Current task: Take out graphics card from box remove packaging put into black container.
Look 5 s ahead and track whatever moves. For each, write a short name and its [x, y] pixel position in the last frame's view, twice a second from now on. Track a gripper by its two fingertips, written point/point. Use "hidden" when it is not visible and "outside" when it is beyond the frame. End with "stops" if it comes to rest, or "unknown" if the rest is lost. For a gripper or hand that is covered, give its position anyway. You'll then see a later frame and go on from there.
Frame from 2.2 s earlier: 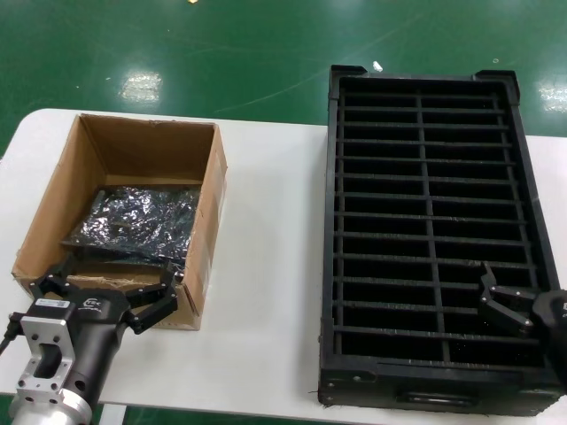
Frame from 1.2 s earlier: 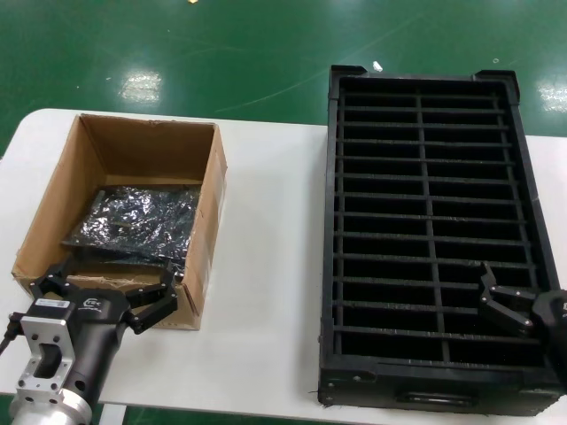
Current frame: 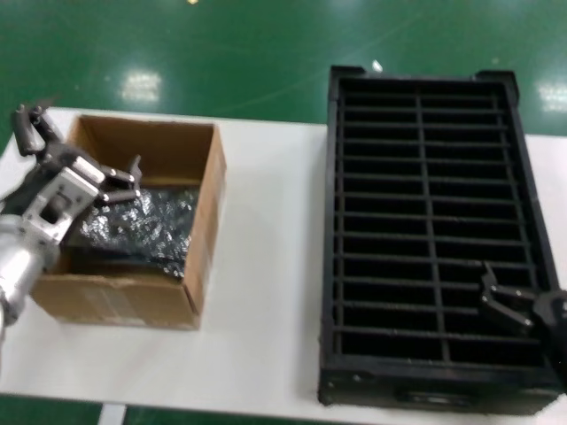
graphics card: [138, 220] [138, 220] [138, 220] [139, 216] [139, 206] [140, 199] [140, 198] [139, 197] [139, 195] [138, 192] [138, 190]
translucent anti-static bag: [138, 223] [138, 223] [138, 225] [140, 220] [142, 215] [143, 210] [143, 209] [143, 208] [142, 207] [142, 205] [142, 202]
robot's left gripper: [55, 103]/[137, 160] [135, 153]/[164, 226] [133, 205]/[139, 280] [102, 176]/[114, 248] [98, 161]/[113, 222] [101, 158]/[112, 196] [117, 177]/[121, 194] [123, 206]/[123, 211] [118, 208]/[119, 216] [109, 192]/[112, 217] [114, 168]/[121, 224]

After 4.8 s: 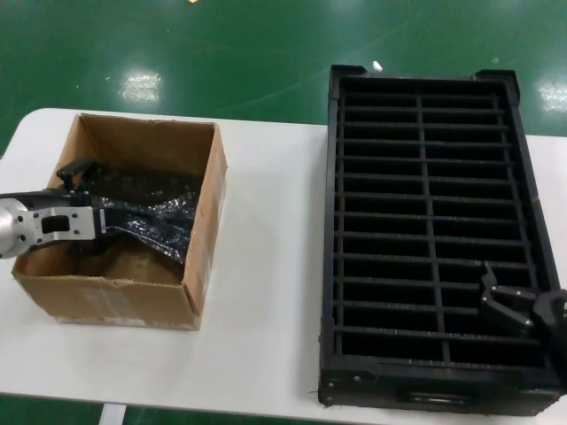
graphics card: [138, 190] [138, 190] [138, 190] [138, 190] [138, 190] [138, 190] [140, 190] [136, 163] [104, 109] [92, 101] [122, 125]
translucent anti-static bag: [142, 204] [141, 200] [141, 196] [141, 195] [141, 195] [141, 195] [142, 193] [140, 160] [112, 103] [100, 93] [120, 117]
robot's left gripper: [112, 181]/[117, 224] [112, 153]/[120, 218] [103, 148]/[118, 221] [115, 159]/[125, 223] [124, 174]/[130, 222] [126, 197]/[128, 215] [128, 198]/[129, 203] [118, 141]/[119, 146] [62, 63]/[65, 68] [43, 52]/[47, 58] [81, 81]/[85, 87]
robot's right gripper: [488, 265]/outside [488, 265]/outside [488, 265]/outside [488, 265]/outside [488, 265]/outside [488, 265]/outside [488, 265]/outside [488, 265]/outside [488, 265]/outside [482, 249]/outside [284, 156]/[363, 113]

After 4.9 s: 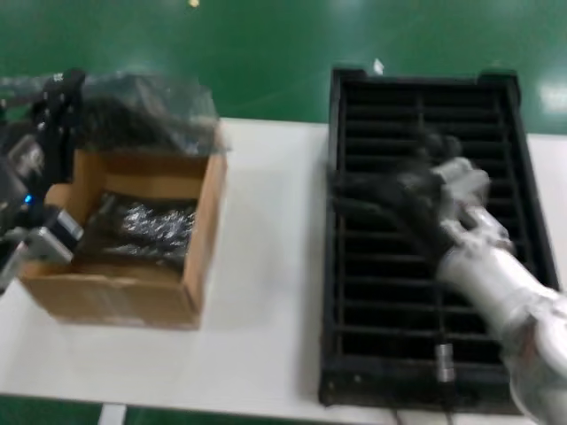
graphics card: [120, 123] [129, 134] [122, 135] [113, 130] [115, 129] [124, 133] [133, 137] [138, 140] [139, 142] [145, 142] [147, 143]
translucent anti-static bag: [120, 114] [120, 129] [113, 130] [104, 124] [106, 123] [113, 126] [119, 130] [124, 132] [126, 134] [133, 140] [130, 143]
robot's left gripper: [74, 74]/[78, 80] [91, 97]/[95, 103] [69, 94]/[73, 99] [61, 86]/[65, 91] [64, 84]/[67, 89] [86, 94]/[90, 99] [97, 98]/[100, 103] [93, 90]/[97, 96] [95, 89]/[98, 95] [107, 104]/[110, 109] [115, 113]/[119, 118]
robot's right gripper: [336, 168]/[418, 131] [198, 135]/[269, 81] [200, 126]/[252, 86] [195, 123]/[225, 100] [181, 129]/[189, 122] [172, 137]/[176, 134] [173, 140]/[177, 137] [170, 149]/[177, 143] [163, 158]/[181, 141] [164, 154]/[187, 133] [164, 145]/[175, 135]

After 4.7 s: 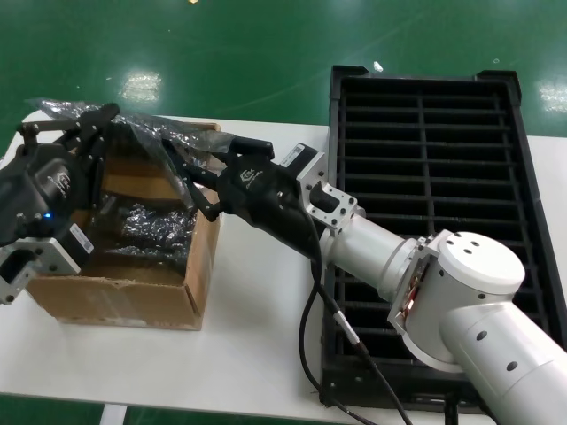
graphics card: [147, 143] [146, 143] [146, 144] [181, 132] [240, 112] [349, 135] [434, 116] [400, 157] [391, 171] stops
translucent anti-static bag: [136, 143] [126, 144] [117, 145] [98, 118] [72, 73] [51, 46] [43, 57] [39, 64] [39, 67] [40, 73] [43, 78]
robot's left gripper: [110, 108]/[113, 114] [117, 113]/[121, 119] [92, 116]/[95, 121] [72, 104]/[74, 109] [17, 77]/[22, 82] outside outside outside outside outside outside
robot's right gripper: [164, 150]/[183, 133] [163, 144]/[172, 136] [179, 137]/[186, 131] [214, 122]/[221, 116] [287, 85]/[294, 77] [366, 112]/[370, 101] [439, 81]/[443, 70] [401, 131]/[404, 121] [389, 149]/[392, 140] stops

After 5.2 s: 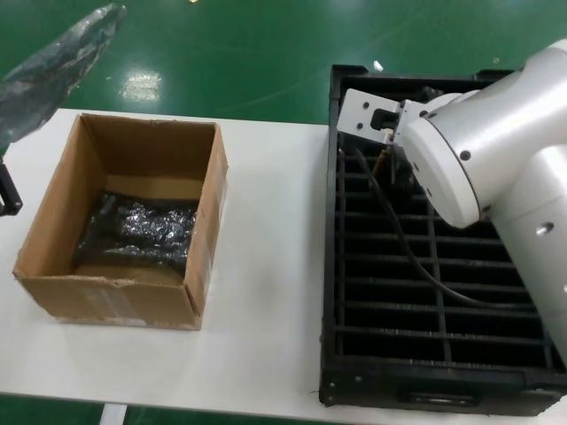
graphics card: [392, 171] [391, 175] [390, 179] [392, 183] [391, 184] [386, 185] [384, 186] [392, 191] [394, 198] [391, 204] [390, 208]
translucent anti-static bag: [44, 80] [43, 75] [43, 72] [46, 75] [45, 76] [46, 77] [49, 78] [60, 80] stops
robot's right gripper: [393, 146]/[396, 137] [392, 153]/[396, 144] [381, 162]/[384, 153] [389, 177]/[392, 168] [388, 159]/[390, 150] [379, 148]/[381, 140] [372, 151]/[374, 142] [387, 162]/[389, 153] [389, 167]/[391, 158] [381, 176]/[383, 167] [374, 184]/[375, 176]

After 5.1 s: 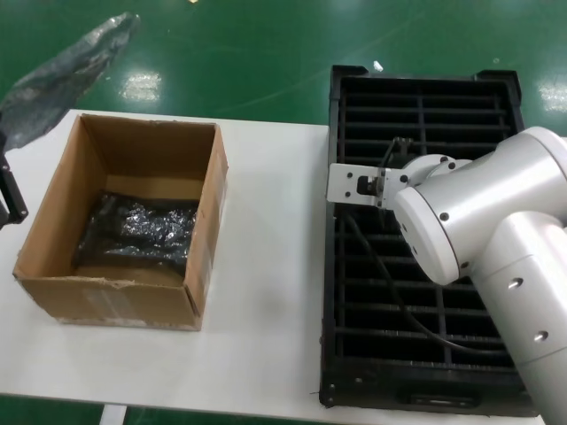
translucent anti-static bag: [61, 84] [66, 86] [75, 84] [93, 58] [201, 108] [253, 147] [268, 179] [281, 202] [280, 192] [272, 187] [267, 195]
robot's left gripper: outside outside/[0, 122] [2, 117]/[9, 120] [35, 96]/[42, 98] [153, 118]/[158, 117] [232, 218]/[237, 217] [250, 237]/[255, 237] [262, 226]/[267, 225] [274, 205]/[285, 203] [266, 192]/[299, 186] [221, 149]/[283, 142]
robot's right gripper: [374, 187]/[375, 178] [374, 192]/[375, 182] [376, 193]/[380, 170] [398, 144]/[417, 90] [442, 114]/[491, 33] [468, 125]/[521, 35] [471, 139]/[521, 50] [472, 150]/[525, 63] [465, 158]/[517, 73] [460, 160]/[511, 75] [458, 161]/[509, 77]

